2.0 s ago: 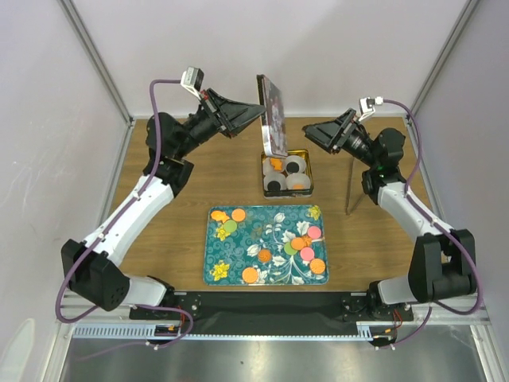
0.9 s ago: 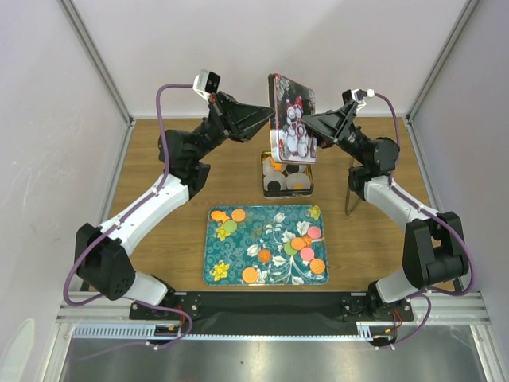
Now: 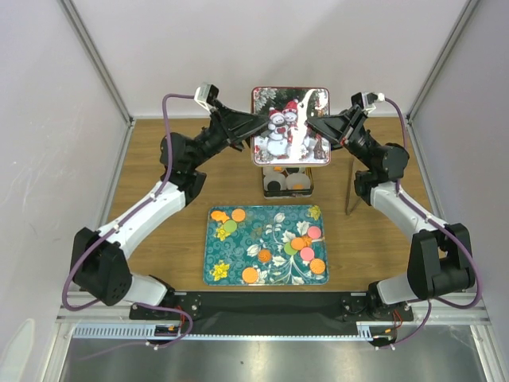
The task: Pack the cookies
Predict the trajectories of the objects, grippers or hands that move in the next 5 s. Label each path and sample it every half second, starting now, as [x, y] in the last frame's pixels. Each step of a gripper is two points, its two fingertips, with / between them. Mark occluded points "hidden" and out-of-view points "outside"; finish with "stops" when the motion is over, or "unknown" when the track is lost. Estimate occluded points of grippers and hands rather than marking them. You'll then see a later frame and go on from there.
snowman tin lid: [291, 127] [293, 126] [288, 134] [284, 152] [283, 160] [284, 164] [287, 164] [291, 166] [293, 168] stops
robot's left gripper: [275, 123]/[268, 116] [263, 137]/[268, 128] [253, 138]/[265, 129] [247, 154]/[262, 145] [248, 166]/[263, 157] [253, 168]/[267, 160] [258, 169]/[272, 162] [262, 170]/[276, 163] [266, 171]/[281, 165] [271, 172]/[286, 167] [273, 173]/[288, 169]
robot's right gripper: [309, 118]/[306, 119] [308, 117]/[307, 119] [300, 125]/[299, 127] [292, 146]/[292, 149] [291, 151]/[291, 152] [291, 155]/[291, 157] [295, 156]/[295, 157] [300, 156]/[299, 159] [302, 158]/[302, 163] [308, 162]/[309, 167] [316, 167]/[317, 172]

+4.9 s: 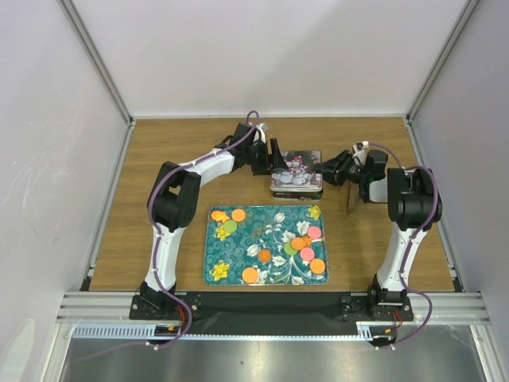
snowman tin lid: [296, 170] [297, 171] [297, 171] [295, 170] [290, 169] [287, 169] [286, 169] [286, 171] [285, 171] [281, 169] [278, 167]
square cookie tin: [297, 176] [297, 176] [298, 176] [296, 176] [290, 175] [287, 174] [286, 175] [286, 176] [285, 176] [281, 173] [277, 172]
robot's left gripper: [273, 173]/[288, 168] [273, 174]/[288, 170] [274, 175]/[289, 172] [273, 174]/[289, 172] [265, 171]/[282, 170] [263, 172]/[281, 171] [262, 173]/[281, 172] [260, 175]/[279, 174] [260, 175]/[279, 175] [257, 166]/[276, 165] [254, 165]/[274, 164]
robot's right gripper: [314, 166]/[315, 172] [320, 167]/[322, 174] [323, 172]/[327, 181] [315, 170]/[322, 180] [306, 168]/[313, 177] [304, 167]/[311, 176] [302, 168]/[311, 177] [299, 170]/[310, 178] [298, 170]/[309, 178] [293, 167]/[303, 175] [291, 167]/[302, 176]

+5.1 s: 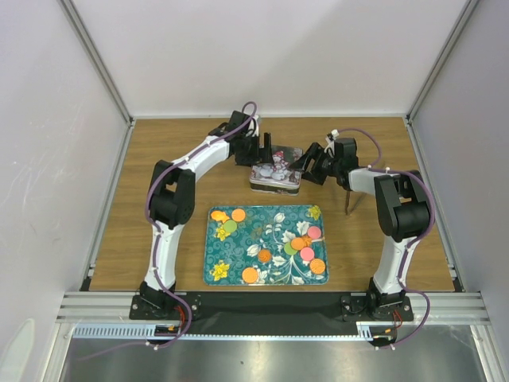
robot's left gripper: [253, 165]/[273, 164] [248, 168]/[270, 166] [242, 174]/[262, 170] [248, 182]/[263, 177] [249, 181]/[260, 177] stops
robot's right gripper: [290, 167]/[301, 176] [290, 168]/[302, 177] [290, 169]/[302, 177] [288, 170]/[300, 178] [286, 172]/[299, 179] [284, 172]/[298, 178] [283, 172]/[298, 178] [282, 172]/[298, 177] [283, 172]/[298, 177] [282, 173]/[298, 178] [280, 177]/[299, 179]

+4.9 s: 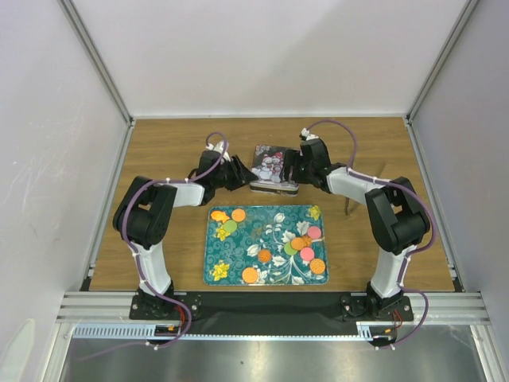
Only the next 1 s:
robot's right gripper: [280, 176]/[299, 178] [282, 178]/[300, 180] [292, 167]/[309, 174]

